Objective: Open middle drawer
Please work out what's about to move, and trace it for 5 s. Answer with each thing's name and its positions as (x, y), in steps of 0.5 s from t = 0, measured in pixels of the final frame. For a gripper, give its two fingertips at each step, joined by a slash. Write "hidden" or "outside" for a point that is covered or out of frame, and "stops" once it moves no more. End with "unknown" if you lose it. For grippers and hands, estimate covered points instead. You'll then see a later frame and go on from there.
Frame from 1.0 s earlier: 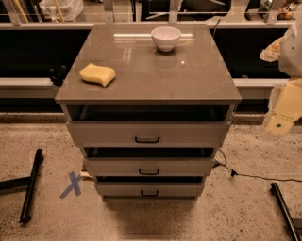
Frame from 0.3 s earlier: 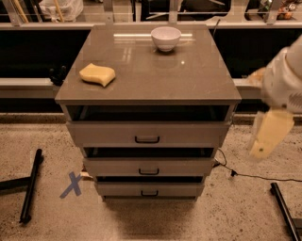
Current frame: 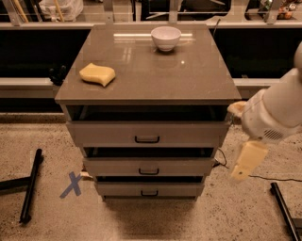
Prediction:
robot gripper with yellow fingers: (228, 109)/(235, 180) (210, 124)/(216, 189) (207, 139)/(212, 200) (202, 158)/(208, 215) (199, 170)/(205, 223) (195, 165)/(201, 214) (190, 159)/(196, 206) (186, 154)/(191, 199) (182, 152)/(186, 194) (181, 153)/(183, 190) (184, 159)/(182, 184)

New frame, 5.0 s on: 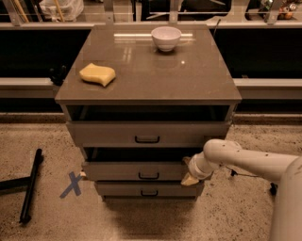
grey drawer with black handle: (149, 164) (149, 167) (149, 168) (149, 168) (149, 168) (148, 172) (148, 178) (148, 182) (148, 185) stops
robot gripper with yellow fingers: (184, 159)/(182, 184) (182, 165)/(183, 179) (184, 161)/(183, 189) (185, 157)/(187, 199) (182, 165)/(184, 200) (183, 173)/(183, 194) (183, 185)/(184, 197) (183, 193)/(185, 207) (182, 200)/(184, 216) stops

